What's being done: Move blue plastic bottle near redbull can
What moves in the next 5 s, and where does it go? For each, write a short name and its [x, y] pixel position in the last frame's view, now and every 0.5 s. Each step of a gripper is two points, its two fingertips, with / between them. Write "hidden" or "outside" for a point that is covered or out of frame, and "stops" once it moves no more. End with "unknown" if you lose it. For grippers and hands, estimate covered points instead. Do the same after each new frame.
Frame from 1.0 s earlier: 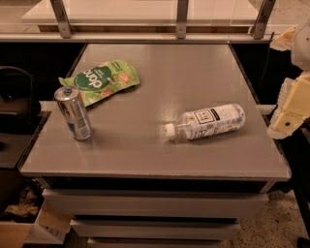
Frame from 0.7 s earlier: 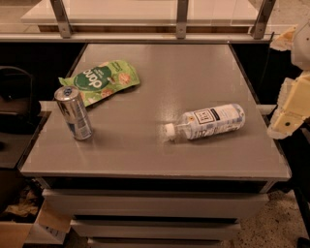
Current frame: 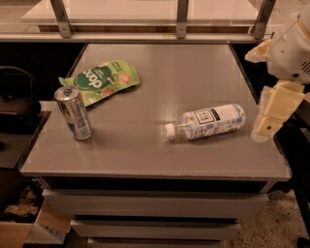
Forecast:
clear plastic bottle with white cap: [208, 123] [208, 123] [208, 123] [208, 123] [208, 124] [204, 122] [194, 115] [184, 107] [177, 104] [158, 98] [139, 96]
robot gripper: [246, 58]/[258, 139] [219, 78]/[244, 150] [203, 89]/[237, 154] [197, 97]/[231, 152] [196, 108]/[219, 144] [193, 112]/[209, 136] [184, 105]/[201, 129] [175, 98]/[192, 121] [167, 94]/[186, 117] [148, 89]/[172, 109] [127, 90]/[154, 106]

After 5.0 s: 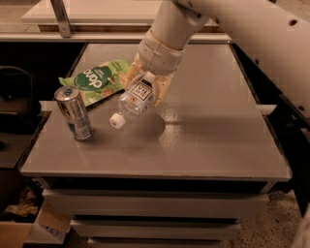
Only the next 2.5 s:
clear plastic bottle with white cap: [139, 96] [129, 102] [119, 108] [111, 112] [108, 114] [105, 113]
robot gripper: [127, 90]/[154, 106] [117, 95]/[144, 112] [107, 101]/[135, 117] [99, 105]/[127, 121] [96, 107]/[124, 123] [93, 106]/[121, 122]

